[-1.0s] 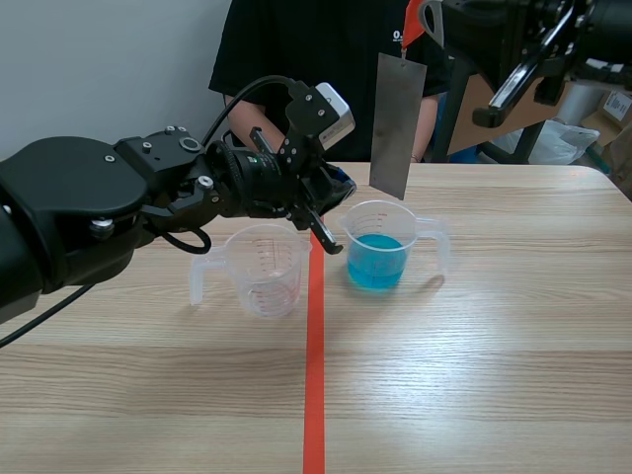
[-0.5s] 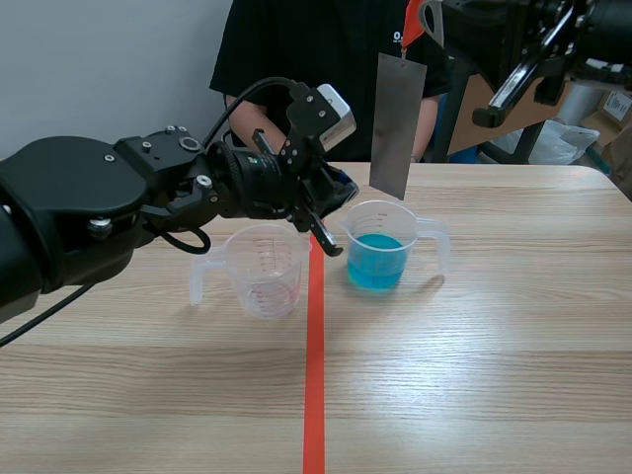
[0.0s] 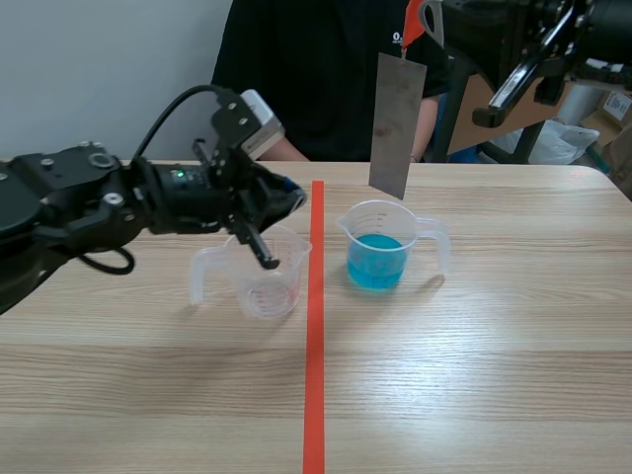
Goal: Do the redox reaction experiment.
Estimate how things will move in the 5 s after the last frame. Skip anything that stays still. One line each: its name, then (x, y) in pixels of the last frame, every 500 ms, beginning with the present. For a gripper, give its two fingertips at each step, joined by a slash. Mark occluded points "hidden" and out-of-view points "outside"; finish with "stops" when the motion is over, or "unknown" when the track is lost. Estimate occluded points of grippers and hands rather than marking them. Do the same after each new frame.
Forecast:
metal plate with red tape tab: (397, 120) (397, 120) (397, 120) (360, 112) (316, 112) (254, 143) (242, 163) (252, 183) (262, 217) (263, 245) (259, 262)
robot's left gripper: (294, 192)/(294, 192) (61, 301)/(61, 301) outside outside outside outside outside outside outside outside outside
robot's right gripper: (412, 23)/(414, 21) (412, 22)/(414, 20) (412, 22)/(414, 20) (387, 14)/(389, 12) (313, 2)/outside (223, 53)/(225, 50) (222, 74)/(224, 72) (239, 100)/(241, 98) (250, 158)/(251, 155) (259, 177)/(260, 175) (244, 197)/(256, 176)

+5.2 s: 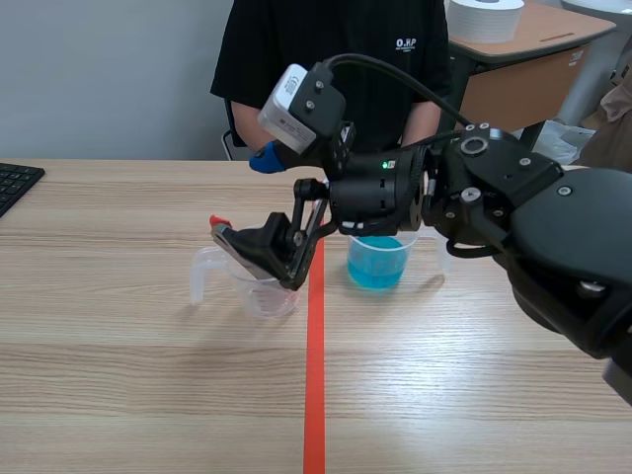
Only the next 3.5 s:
robot's left gripper: outside outside outside outside (28, 202)/(97, 260) (44, 184)/(112, 235) (44, 183)/(112, 233) (50, 188)/(119, 235)
robot's right gripper: (209, 245)/(242, 176) (142, 232)/(198, 155) (262, 201)/(311, 136) (360, 248)/(419, 161) (414, 317)/(481, 208) (420, 337)/(491, 227) (420, 337)/(491, 227) (422, 342)/(492, 231)

